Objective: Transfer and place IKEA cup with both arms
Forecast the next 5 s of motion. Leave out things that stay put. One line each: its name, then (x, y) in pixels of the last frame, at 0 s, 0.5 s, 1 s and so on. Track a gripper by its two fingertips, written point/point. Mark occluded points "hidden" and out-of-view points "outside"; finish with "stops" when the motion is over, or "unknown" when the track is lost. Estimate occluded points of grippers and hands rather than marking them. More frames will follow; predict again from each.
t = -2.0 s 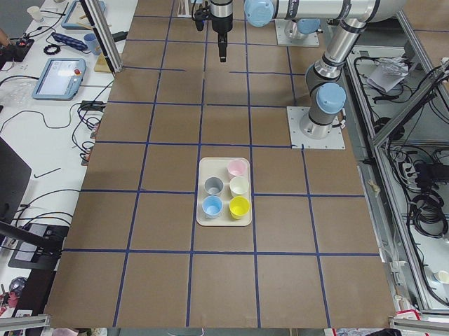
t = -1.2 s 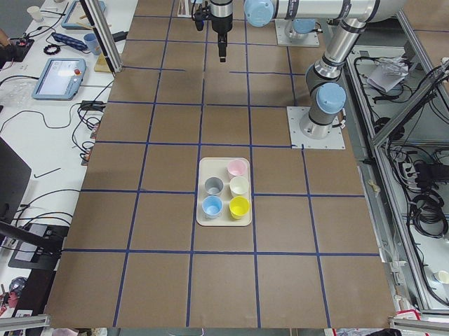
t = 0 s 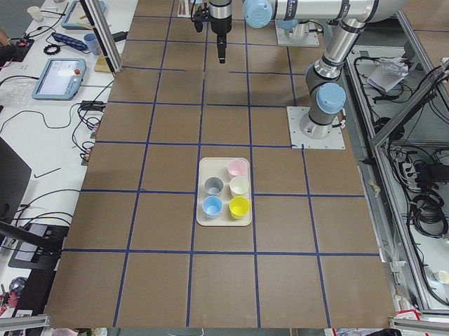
robot's left gripper: (222, 63)/(222, 49) (222, 64)/(222, 49) (221, 69)/(220, 54) (219, 64)/(216, 47) (219, 61)/(215, 44) (218, 54)/(214, 35) (218, 44)/(213, 24) (217, 36)/(212, 15) (216, 30)/(211, 7) (216, 25)/(210, 2) (214, 15)/outside

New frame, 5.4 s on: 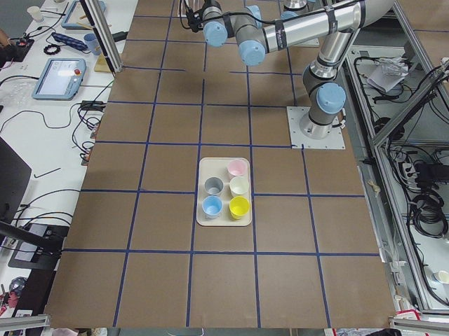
robot's left gripper: (213, 9)/outside (211, 5)/outside (210, 1)/outside outside (199, 2)/outside (199, 5)/outside outside outside outside stops

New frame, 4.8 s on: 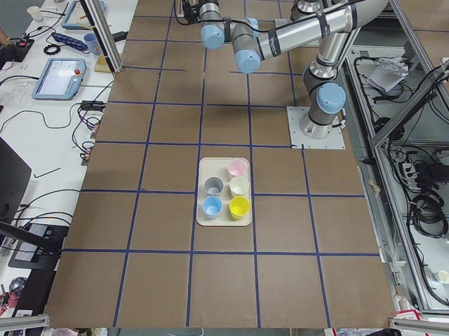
light blue cup: hidden hidden (202, 11) (203, 43) (204, 74) (206, 100) (207, 127) (209, 153) (211, 161) (214, 168) (217, 168)
robot's left gripper: outside outside outside (188, 31)/(188, 31) (199, 68)/(199, 67) (215, 102)/(215, 102) (216, 130)/(217, 129) (212, 149)/(213, 149) (215, 160)/(215, 159) (216, 162)/(216, 161) (216, 164)/(217, 157)

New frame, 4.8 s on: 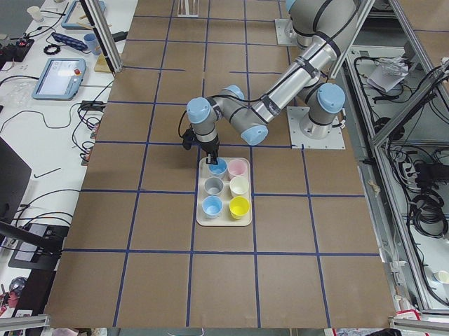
robot's left gripper: (216, 164)/(217, 161) (214, 160)/(217, 146) (208, 130)/(211, 113) (210, 84)/(212, 69) (217, 61)/(219, 48) (219, 61)/(222, 47) stops

